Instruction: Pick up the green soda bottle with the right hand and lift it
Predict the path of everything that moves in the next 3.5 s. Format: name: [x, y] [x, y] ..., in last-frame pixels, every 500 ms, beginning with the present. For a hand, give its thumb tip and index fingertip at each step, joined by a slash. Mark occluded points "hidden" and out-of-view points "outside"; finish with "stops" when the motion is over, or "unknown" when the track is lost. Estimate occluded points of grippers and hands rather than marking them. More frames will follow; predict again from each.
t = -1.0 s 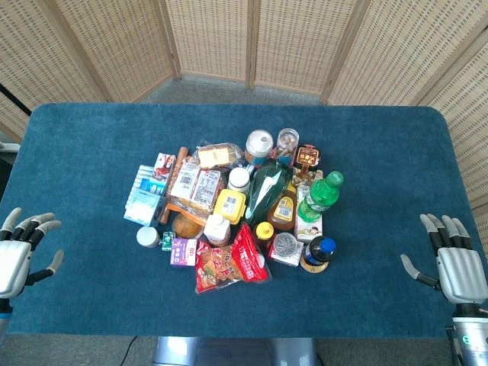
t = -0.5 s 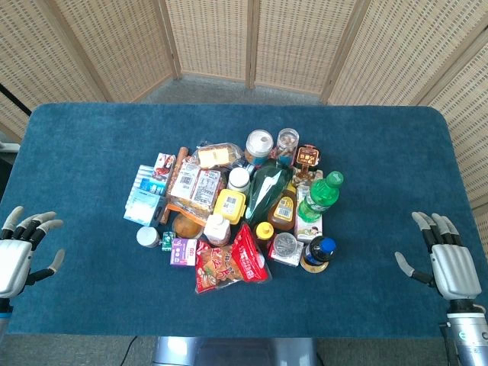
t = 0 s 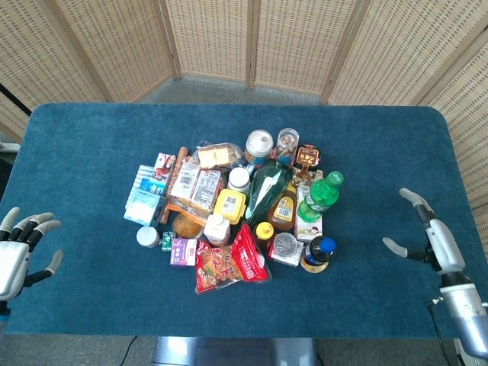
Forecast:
green soda bottle: [319, 197] [319, 197] [319, 197] [319, 197] [314, 197] [330, 190] [355, 174] [363, 165]
left robot hand: [59, 251]/[60, 223] [54, 253]/[54, 224] [48, 255]/[47, 226] [40, 257]/[38, 229] [36, 259]/[34, 231] [33, 259]/[30, 232] [37, 257]/[34, 230] [39, 257]/[36, 230]
right robot hand: [384, 239]/[401, 191] [351, 220]/[359, 175] [329, 217]/[335, 171] [313, 213]/[316, 167] [302, 217]/[307, 167] [314, 197]/[318, 164] [333, 181]/[339, 163] [339, 173]/[344, 154]

